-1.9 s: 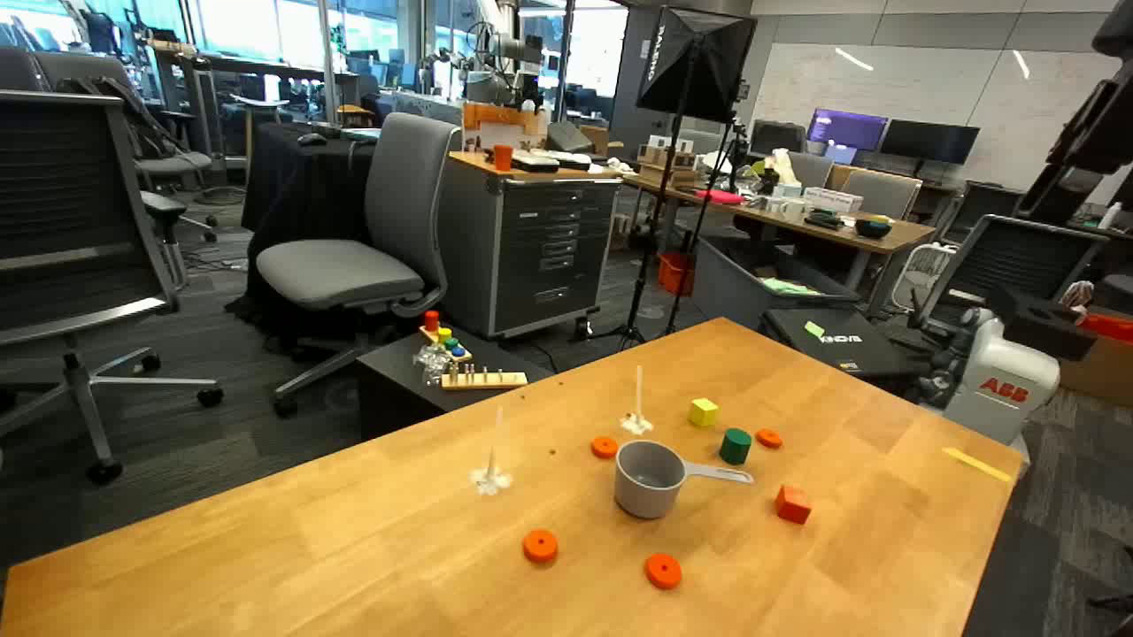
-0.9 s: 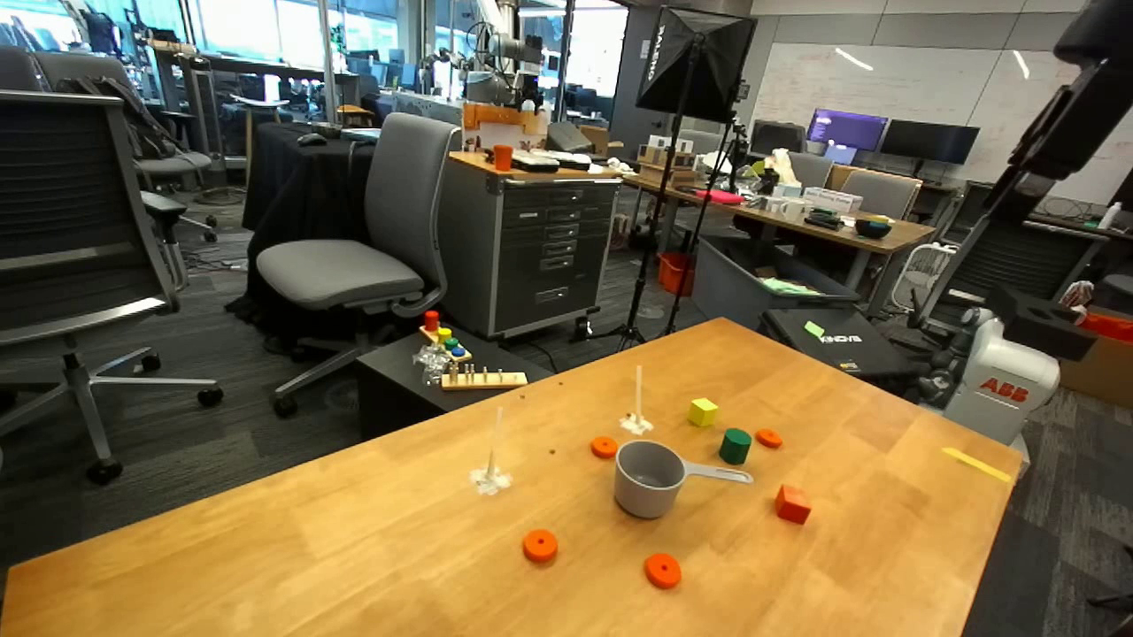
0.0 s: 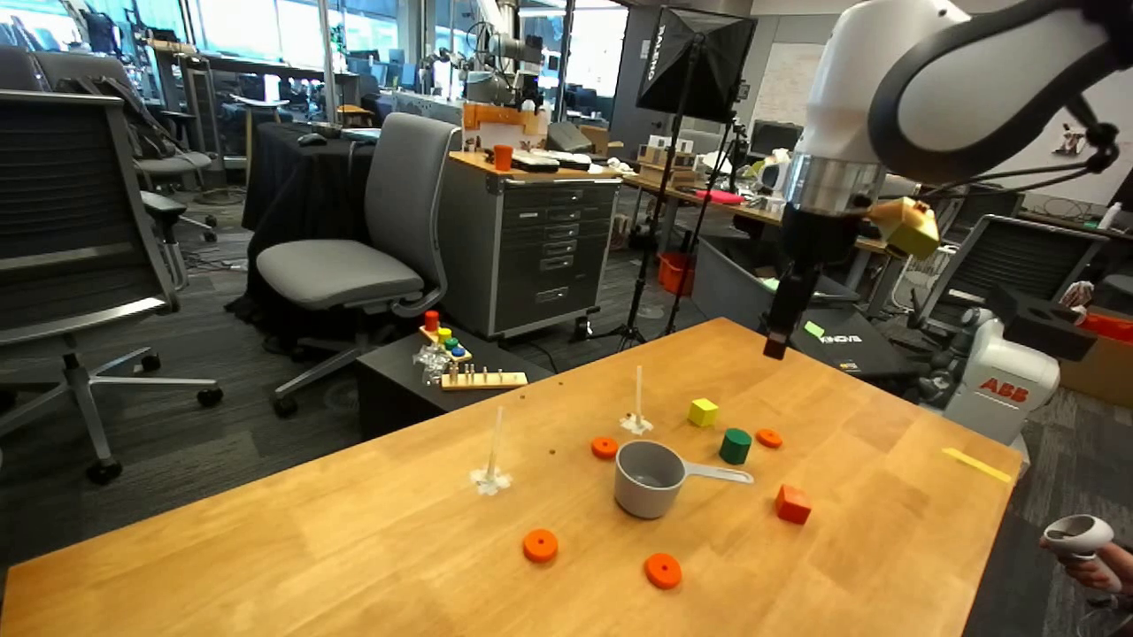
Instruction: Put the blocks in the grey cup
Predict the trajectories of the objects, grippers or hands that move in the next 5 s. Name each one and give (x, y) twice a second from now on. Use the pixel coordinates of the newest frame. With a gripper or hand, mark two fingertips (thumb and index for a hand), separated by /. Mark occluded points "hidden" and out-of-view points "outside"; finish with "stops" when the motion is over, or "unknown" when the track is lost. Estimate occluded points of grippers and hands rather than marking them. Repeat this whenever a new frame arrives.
green cylinder block: (735, 446) (735, 446) (735, 446) (735, 446) (735, 446) (734, 447) (730, 445) (717, 417) (688, 352) (679, 367) (675, 419)
white VR controller: (1080, 543) (1040, 553) (1052, 570) (1068, 587) (1079, 603) (1075, 605) (1087, 578) (1120, 522) (1128, 538) (1113, 560) (1100, 568)
human hand: (1091, 543)/(1057, 556) (1049, 553)/(1019, 562) (1060, 571)/(1032, 581) (1076, 588)/(1050, 601) (1086, 605)/(1061, 618) (1082, 610)/(1056, 619) (1093, 579)/(1065, 587) (1123, 519)/(1092, 521) (1129, 537)/(1109, 545) (1112, 557)/(1082, 561) (1098, 563)/(1058, 562)
gripper: (788, 328)/(774, 356) (754, 373)/(739, 403) (731, 392)/(714, 422) (739, 405)/(723, 436) (749, 412)/(734, 443) (750, 434)/(737, 465) (744, 445)/(738, 461) (729, 412)/(722, 426) (697, 316)/(689, 328) (695, 368)/(690, 386) (692, 410)/(688, 431)

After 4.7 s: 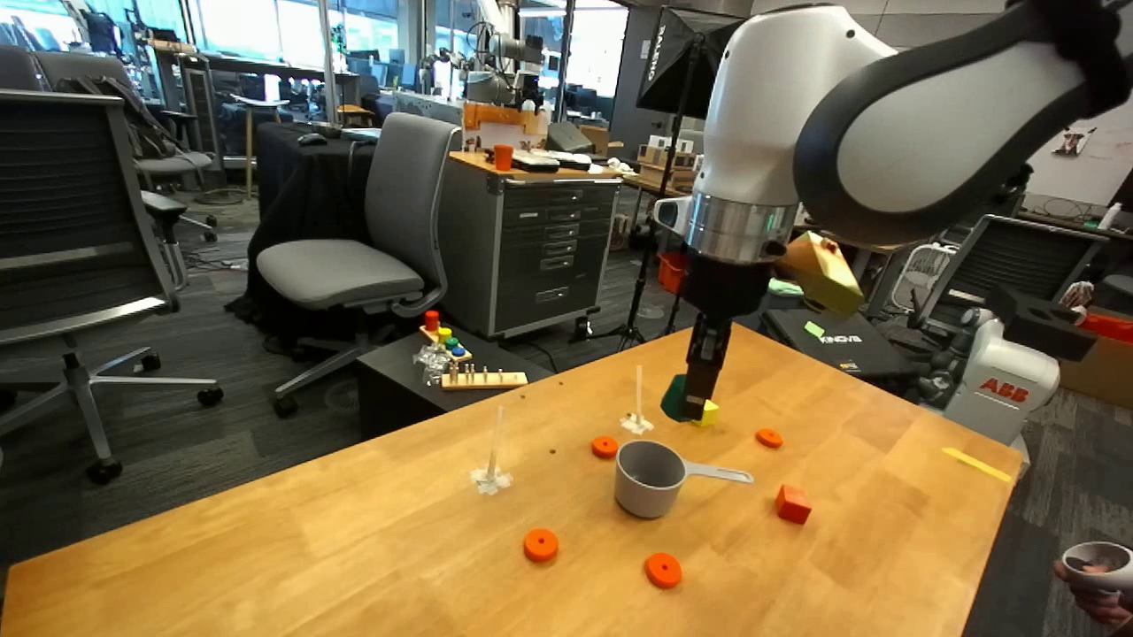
green cylinder block: (682, 400) (668, 435) (655, 470) (651, 481) stops
white VR controller: (1099, 572) (1100, 564) (1101, 557) (1094, 533) (1067, 521) hidden hidden (1121, 496) (1106, 519) (1099, 533) (1106, 533)
human hand: (1098, 566)/(1057, 566) (1098, 560)/(1058, 559) (1099, 554)/(1060, 552) (1100, 533)/(1060, 533) (1070, 519)/(1043, 525) outside outside (1125, 496)/(1096, 491) (1110, 520)/(1069, 511) (1106, 535)/(1059, 526) (1114, 534)/(1074, 526)
gripper: (695, 394)/(691, 415) (686, 420)/(682, 441) (663, 420)/(655, 455) (702, 372)/(687, 409) (749, 349)/(728, 375) (749, 340)/(713, 353) (748, 345)/(713, 359) (743, 352)/(704, 364) (741, 384)/(701, 397) (725, 398)/(685, 412) (702, 411)/(683, 418)

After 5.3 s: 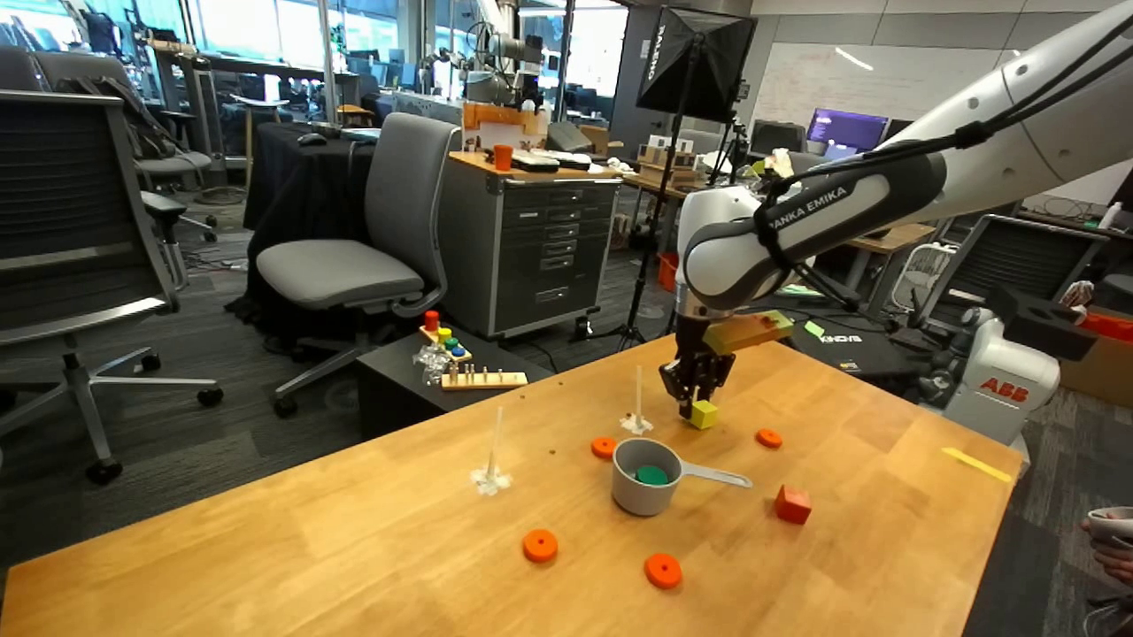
yellow cube block: (703, 414) (692, 410) (681, 407) (671, 405) (678, 433) (665, 455) (654, 462) stops
gripper: (703, 412)/(688, 417) (699, 408)/(685, 414) (677, 396)/(662, 402) (668, 401)/(652, 408) (675, 428)/(660, 439) (664, 439)/(650, 451) (677, 419)/(643, 448) (746, 384)/(715, 417) (789, 381)/(784, 422) (805, 411)/(826, 454) (817, 437)/(845, 484)

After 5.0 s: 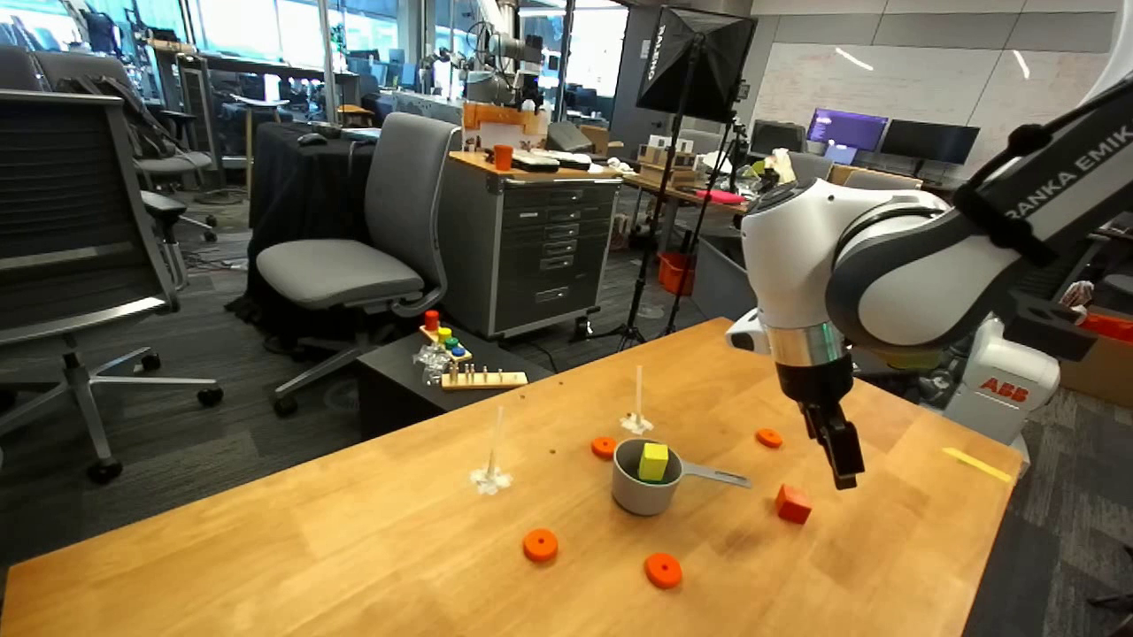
green cylinder block: (650, 481) (650, 481) (650, 481) (650, 481) (650, 481) (634, 481) (623, 482) stops
yellow cube block: (653, 462) (653, 462) (653, 462) (653, 462) (653, 462) (641, 461) (632, 461) stops
red cube block: (793, 504) (793, 504) (793, 504) (793, 505) (785, 516) (755, 530) (730, 513) (718, 462) (692, 419) (642, 405) (603, 403)
grey cup with handle: (651, 476) (651, 476) (651, 476) (651, 476) (651, 476) (638, 476) (628, 477) stops
white VR controller: hidden hidden hidden hidden hidden hidden hidden hidden (1086, 391) (1058, 394) (1054, 400)
human hand: outside outside outside outside outside outside outside outside (1088, 389)/(1047, 379) (1057, 391)/(1015, 384) (1054, 397)/(1013, 391)
gripper: (817, 437)/(845, 484) (816, 443)/(842, 491) (803, 482)/(828, 534) (791, 501)/(806, 540) (788, 506)/(796, 527) (752, 526)/(761, 551) (724, 511)/(733, 538) (721, 454)/(728, 478) (694, 404)/(696, 424) (641, 385)/(636, 403) (604, 399)/(597, 417)

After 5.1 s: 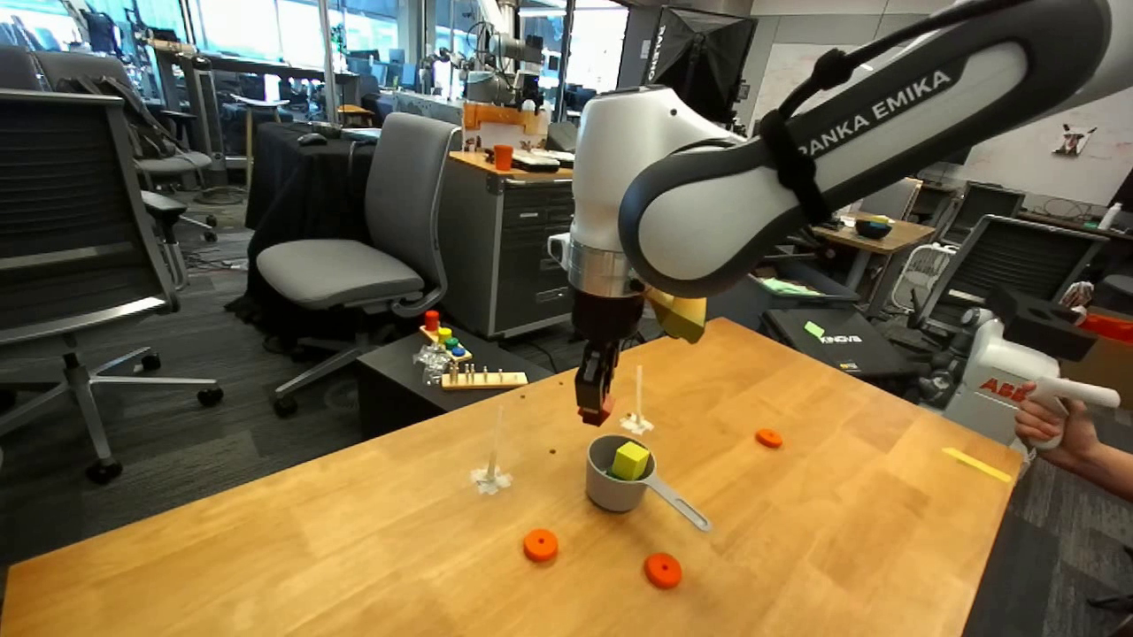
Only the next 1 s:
red cube block: (597, 407) (597, 421) (607, 441)
white VR controller: (1062, 402) (1070, 421) (1075, 426)
human hand: (1066, 400)/(1025, 393) (1070, 418)/(1032, 409) (1075, 423)/(1036, 410)
gripper: (599, 403)/(593, 421) (600, 416)/(593, 434) (613, 432)/(604, 455)

